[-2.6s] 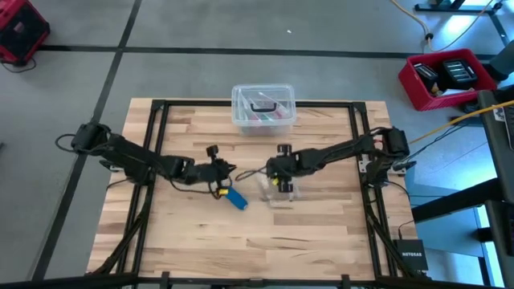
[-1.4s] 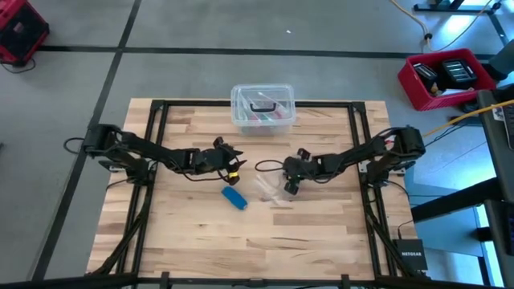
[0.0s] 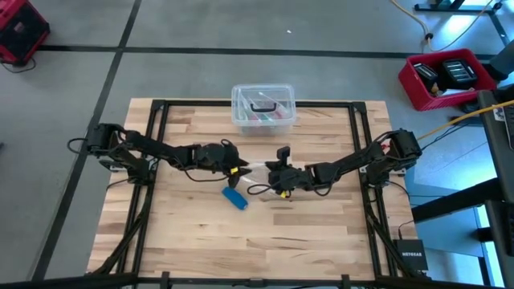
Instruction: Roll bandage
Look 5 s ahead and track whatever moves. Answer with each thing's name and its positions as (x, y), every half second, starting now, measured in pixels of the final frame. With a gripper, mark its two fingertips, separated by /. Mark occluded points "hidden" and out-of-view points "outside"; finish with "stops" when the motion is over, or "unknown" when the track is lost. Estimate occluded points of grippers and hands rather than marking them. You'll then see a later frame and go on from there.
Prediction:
clear plastic zip bag: (263, 177) (263, 177) (262, 178) (261, 181) (260, 185) stops
robot's left gripper: (249, 165)/(251, 171) (253, 164)/(253, 167) (253, 166)/(253, 166) (253, 169)/(253, 169) (252, 174)/(252, 174) stops
robot's right gripper: (266, 163)/(266, 163) (265, 164)/(265, 163) (261, 170)/(262, 164) (270, 186)/(270, 174) (266, 189)/(265, 177) stops

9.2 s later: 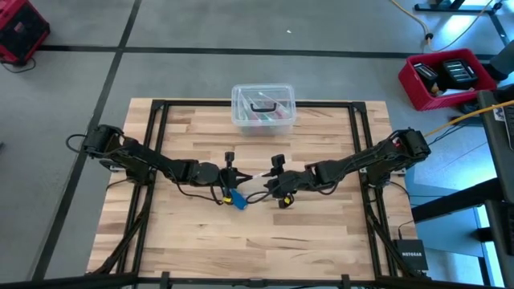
blue rolled bandage: (234, 197) (234, 197) (234, 197) (234, 197) (234, 197) (234, 197) (234, 197) (234, 197) (218, 213) (205, 221) (200, 225)
clear plastic zip bag: (259, 185) (259, 185) (259, 185) (261, 186) (263, 193) (266, 198) (265, 197) (263, 198) (262, 193) (258, 184) (261, 190)
robot's left gripper: (252, 177)/(252, 177) (252, 177)/(252, 177) (252, 177)/(252, 177) (253, 177)/(253, 177) (255, 186)/(255, 186) (260, 187)/(260, 187) (262, 186)/(262, 187) (250, 171)/(249, 180) (257, 188)/(255, 197) (246, 160)/(246, 168) (246, 165)/(247, 173)
robot's right gripper: (264, 184)/(263, 176) (263, 185)/(262, 177) (264, 185)/(263, 177) (278, 181)/(278, 172) (284, 185)/(286, 177) (278, 192)/(278, 184) (273, 186)/(273, 185) (268, 190)/(267, 189) (264, 184)/(264, 183) (268, 175)/(268, 175) (272, 210)/(272, 206)

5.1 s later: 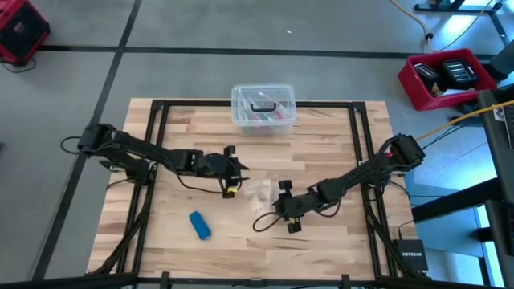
clear plastic zip bag: (263, 193) (273, 193) (275, 193) (275, 193) (269, 186) (261, 180) (258, 183) (257, 184) (259, 187) (262, 191) (263, 193)
robot's left gripper: (249, 169)/(249, 177) (269, 192)/(267, 199) (273, 202)/(270, 209) (271, 203)/(271, 203) (273, 192)/(273, 192) (259, 182)/(259, 182) (259, 184)/(259, 184) stops
robot's right gripper: (274, 212)/(273, 205) (290, 216)/(290, 203) (295, 215)/(297, 202) (295, 213)/(296, 201) (293, 210)/(295, 198) (280, 196)/(284, 182) (261, 193)/(264, 178) (253, 182)/(255, 177) (258, 183)/(258, 182) (264, 189)/(264, 189) (264, 190)/(264, 190)

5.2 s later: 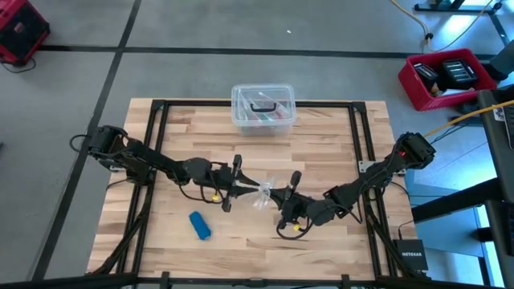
clear plastic zip bag: (263, 193) (263, 197) (265, 200) (267, 202) (267, 203) (269, 201) (271, 196) (269, 188) (266, 180) stops
robot's left gripper: (260, 186)/(259, 190) (268, 191)/(266, 200) (267, 195)/(267, 197) (262, 188)/(262, 188) (256, 186)/(256, 186) (260, 197)/(260, 197) (254, 190)/(254, 198) (244, 188)/(244, 194) (245, 183)/(246, 188) (246, 183)/(247, 188) (251, 181)/(252, 186)
robot's right gripper: (264, 190)/(264, 190) (264, 191)/(264, 191) (264, 191)/(264, 191) (266, 197)/(266, 197) (267, 203)/(267, 203) (263, 202)/(263, 202) (265, 196)/(265, 196) (267, 171)/(267, 171) stops

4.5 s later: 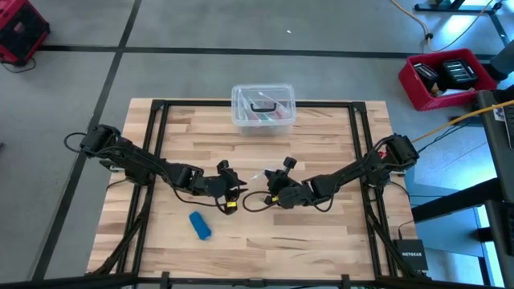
clear plastic zip bag: (266, 180) (266, 180) (266, 180) (265, 179) (265, 179) (265, 179) (264, 175) (263, 167) (267, 173) (266, 180) (266, 187)
robot's left gripper: (246, 183)/(247, 188) (251, 181)/(252, 186) (251, 178)/(252, 182) (251, 177)/(252, 179) (251, 177)/(251, 179) (251, 177)/(251, 179) (251, 178)/(251, 178) (249, 183)/(249, 183) (245, 183)/(245, 183) (246, 182)/(246, 182) (245, 189)/(245, 189)
robot's right gripper: (264, 170)/(264, 170) (264, 170)/(264, 170) (263, 170)/(264, 169) (263, 170)/(263, 169) (263, 170)/(263, 169) (263, 170)/(263, 169) (260, 176)/(260, 174) (265, 196)/(266, 185) (271, 202)/(272, 190) (270, 211)/(270, 199) (249, 196)/(249, 184)

